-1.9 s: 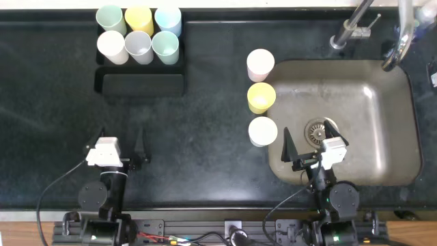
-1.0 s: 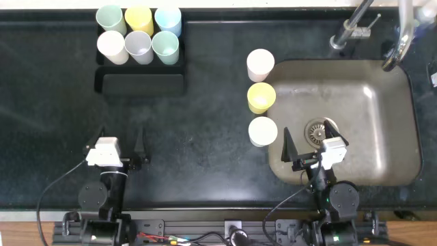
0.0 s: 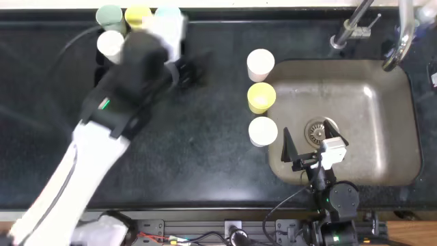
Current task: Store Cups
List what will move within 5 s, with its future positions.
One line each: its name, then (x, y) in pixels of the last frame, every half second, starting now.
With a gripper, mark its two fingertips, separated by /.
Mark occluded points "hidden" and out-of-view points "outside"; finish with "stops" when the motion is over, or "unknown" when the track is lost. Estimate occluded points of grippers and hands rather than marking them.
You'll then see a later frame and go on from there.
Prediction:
pink cup: (260, 66) (260, 66) (260, 65) (262, 61) (207, 40) (142, 36) (103, 69) (107, 74) (109, 77) stops
robot's left gripper: (175, 44)/(213, 50) (222, 58)/(257, 57) (234, 59)/(261, 56) (251, 56)/(251, 56) (230, 56)/(230, 56) (106, 43)/(106, 43) (84, 72)/(84, 72) (94, 76)/(94, 76) (98, 80)/(99, 79) (87, 77)/(109, 64) (193, 63)/(224, 61)

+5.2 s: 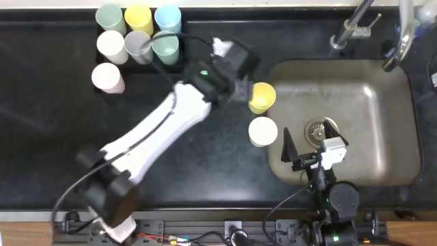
yellow cup: (261, 98) (261, 98) (261, 98) (254, 91) (203, 65) (127, 60) (135, 73) (139, 75) stops
robot's left gripper: (217, 85)/(245, 85) (242, 93)/(250, 93) (248, 92)/(250, 92) (247, 92)/(247, 92) (169, 54)/(169, 54) (116, 69)/(116, 69) (122, 77)/(122, 77) (127, 79)/(127, 79) (127, 79)/(127, 79) (115, 75)/(135, 63) (83, 40)/(130, 41)

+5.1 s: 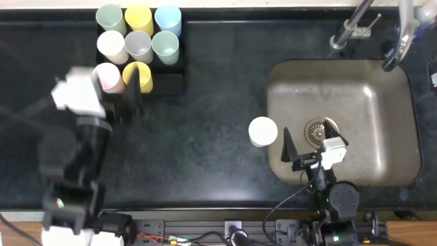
white cup: (263, 131) (263, 131) (263, 131) (263, 131) (263, 131) (263, 131) (263, 131) (263, 131) (263, 131) (261, 130) (243, 98)
robot's left gripper: (89, 64)/(134, 68) (104, 113)/(144, 121) (114, 120)/(151, 128) (119, 125)/(154, 132) stops
robot's right gripper: (289, 129)/(326, 122) (289, 129)/(326, 122) (289, 129)/(326, 122) (289, 129)/(326, 122) (289, 129)/(326, 122) (294, 126)/(330, 124) (299, 124)/(338, 127) (280, 139)/(313, 135) (274, 138)/(302, 134) (282, 130)/(282, 130) (268, 107)/(268, 107)

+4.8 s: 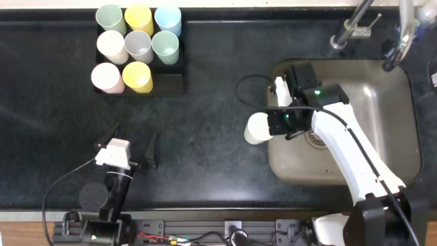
white cup: (259, 128) (218, 52) (184, 67) (175, 67) (169, 74) stops
robot's right gripper: (276, 127)/(276, 127) (237, 51)/(237, 51) (199, 64)/(199, 64) (188, 62)/(188, 62) (184, 72)/(184, 72) (185, 72)/(185, 72) (181, 73)/(189, 69) (194, 47)/(226, 31) (296, 57)/(344, 43) (293, 126)/(335, 113) (288, 134)/(327, 124)

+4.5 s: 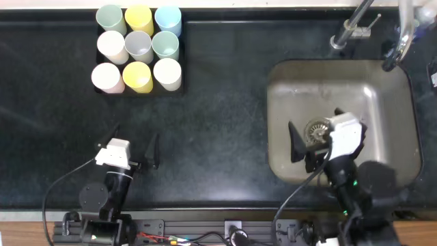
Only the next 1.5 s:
robot's right gripper: (293, 126)/(335, 113) (288, 134)/(327, 124) (290, 127)/(328, 119) (289, 129)/(326, 122)

